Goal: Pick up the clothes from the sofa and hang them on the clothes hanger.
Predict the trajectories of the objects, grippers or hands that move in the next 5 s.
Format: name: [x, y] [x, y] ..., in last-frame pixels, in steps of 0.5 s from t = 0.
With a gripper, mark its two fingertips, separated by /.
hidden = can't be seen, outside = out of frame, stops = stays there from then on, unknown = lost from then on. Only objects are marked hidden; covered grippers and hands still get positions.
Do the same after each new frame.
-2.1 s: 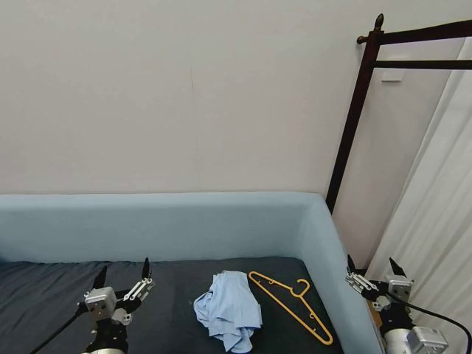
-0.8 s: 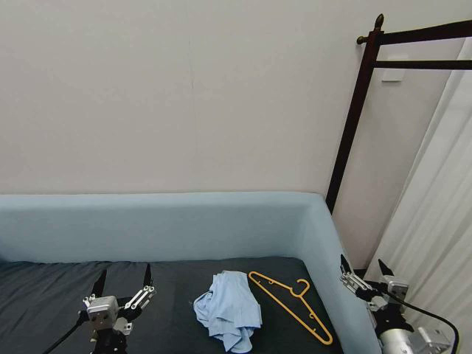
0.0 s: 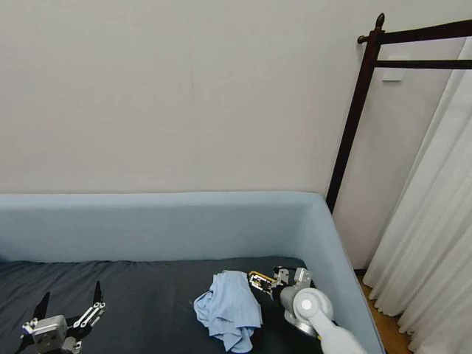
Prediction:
light blue shirt: [229, 310] [229, 310] [229, 310] [229, 307] [225, 291] [225, 273] [245, 274] [255, 289] [252, 311] stops
robot's left gripper: [50, 296]/[96, 285] [44, 299]/[92, 288] [49, 301]/[96, 289] [56, 299]/[101, 289] [58, 298]/[101, 288] [50, 296]/[95, 284] [59, 294]/[103, 283] [65, 292]/[108, 283] [71, 291]/[113, 282] [69, 293]/[111, 283] [61, 298]/[104, 288]
robot's right gripper: [269, 289]/[250, 277] [258, 303]/[240, 293] [250, 302]/[242, 298] [247, 289]/[247, 289] [245, 222]/[245, 222] [257, 140]/[257, 140] [250, 91]/[250, 91] [279, 275]/[279, 275] outside [264, 337]/[248, 337] [279, 303]/[256, 301]

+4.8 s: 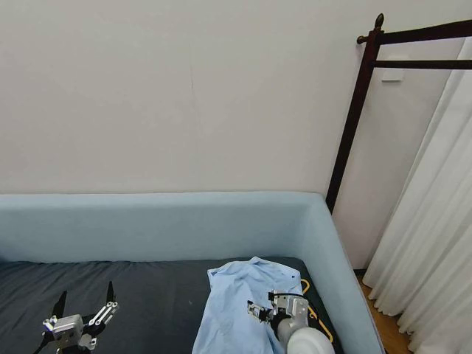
robot's left gripper: [66, 295]/[108, 285] [52, 302]/[96, 291] [55, 303]/[100, 291] [57, 302]/[101, 290] [65, 299]/[108, 288] [67, 296]/[110, 286] [68, 296]/[110, 286] [61, 300]/[104, 289] [69, 299]/[111, 289] stops
robot's right gripper: [273, 305]/[251, 301] [282, 307]/[261, 309] [278, 319]/[271, 320] [270, 308]/[270, 308] [299, 344]/[299, 344] [316, 351]/[308, 353] [307, 321]/[284, 325] [301, 322]/[279, 336] [309, 316]/[291, 330] [302, 326]/[296, 331] [301, 331]/[301, 331]

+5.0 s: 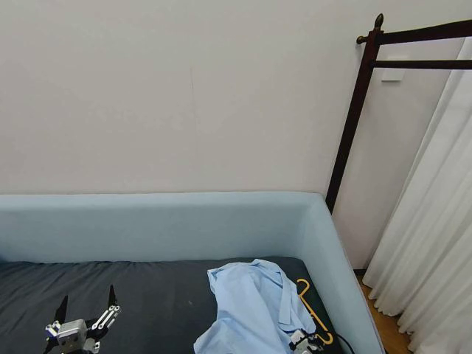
light blue shirt: [254, 315] [254, 308] [244, 272] [243, 253] [240, 243] [237, 240] [238, 240] [241, 240] [242, 239] [225, 222] [211, 280]
robot's left gripper: [68, 299]/[110, 289] [80, 291]/[117, 277] [122, 266]/[147, 254] [131, 264]/[156, 259] [155, 266]/[177, 276] [178, 264]/[194, 281] [195, 260]/[207, 271] [198, 262]/[201, 265] [187, 250]/[187, 250] [164, 208]/[164, 208] [221, 320]/[223, 322]
robot's right gripper: [301, 331]/[301, 331] [280, 242]/[280, 243] [259, 169]/[259, 169] [251, 115]/[251, 115] [239, 110]/[239, 110] [236, 103]/[236, 103] [238, 103]/[238, 103] [245, 103]/[245, 103] [260, 104]/[260, 104] [281, 100]/[281, 100] [263, 183]/[263, 183]

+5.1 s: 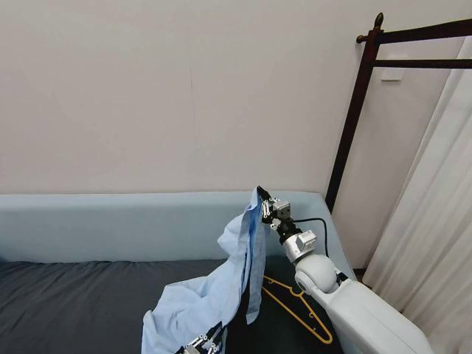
light blue shirt: [209, 295] [211, 289] [214, 284] [212, 283] [213, 284] [210, 254] [190, 229] [194, 288] [198, 314] stops
robot's left gripper: [219, 324]/[224, 328] [196, 323]/[212, 339] [204, 316]/[225, 325] [227, 308]/[238, 312] [220, 303]/[220, 303] [178, 227]/[178, 227] [114, 133]/[114, 133] [143, 238]/[143, 238] [147, 256]/[147, 256] [136, 249]/[136, 249] [143, 249]/[143, 249]
robot's right gripper: [260, 188]/[260, 188] [260, 172]/[260, 172] [247, 168]/[247, 168] [246, 166]/[246, 166] [250, 167]/[249, 167] [274, 154]/[274, 154] [269, 110]/[269, 110] [260, 237]/[260, 237] [261, 286]/[260, 287] [303, 299]/[289, 303] [309, 289]/[290, 296]

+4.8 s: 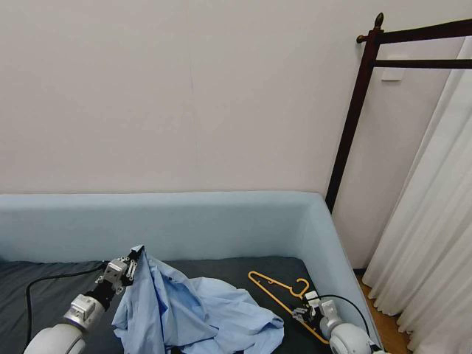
light blue shirt: [194, 313] [195, 314] [195, 314] [195, 313] [194, 313] [194, 311] [190, 313] [186, 316] [186, 317] [182, 317] [178, 311]
yellow plastic hanger: [292, 305] [292, 305] [292, 305] [293, 304] [288, 289] [260, 279] [234, 289] [211, 282] [218, 287] [213, 289] [209, 276]
robot's left gripper: [141, 248]/[142, 248] [144, 251]/[145, 251] [145, 249]/[145, 249] [144, 248]/[144, 248] [144, 247]/[144, 247] [146, 240]/[146, 240] [157, 244]/[157, 244] [172, 257]/[172, 257] [169, 262]/[170, 262] [175, 261]/[175, 261] [191, 283]/[191, 283]
robot's right gripper: [311, 296]/[291, 303] [319, 294]/[299, 299] [315, 303]/[303, 307] [309, 307]/[307, 307] [310, 278]/[309, 278] [289, 281]/[288, 282] [260, 290]/[259, 291] [238, 285]/[237, 286] [239, 282]/[238, 283] [240, 289]/[240, 290] [228, 272]/[227, 273]

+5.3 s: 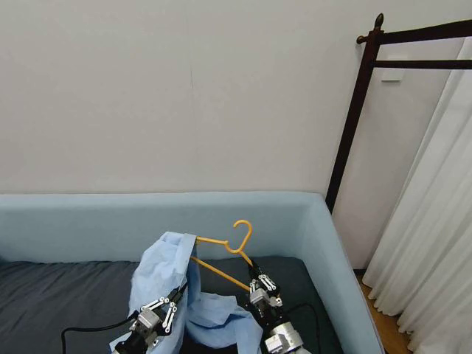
light blue shirt: [182, 303] [186, 319] [192, 325] [176, 327] [181, 319] [186, 310] [189, 309] [188, 309] [189, 308] [190, 306] [187, 309]
yellow plastic hanger: [226, 262] [223, 284] [222, 296] [194, 299] [203, 284] [211, 268] [216, 265] [217, 265] [218, 264] [221, 259] [215, 261]
robot's left gripper: [185, 285]/[185, 285] [188, 277]/[188, 277] [181, 273]/[181, 273] [197, 285]/[198, 285] [202, 300]/[202, 300] [190, 291]/[190, 291] [182, 288]/[183, 289] [188, 296]/[188, 296] [187, 296]/[191, 300] [166, 259]/[181, 283] [150, 245]/[163, 277]
robot's right gripper: [251, 263]/[250, 263] [250, 283]/[250, 284] [247, 291]/[246, 293] [222, 292]/[221, 293] [237, 261]/[236, 262] [245, 254]/[244, 255] [249, 256]/[248, 257] [246, 259]/[245, 260] [248, 257]/[247, 258] [253, 255]/[252, 255] [244, 254]/[243, 255]

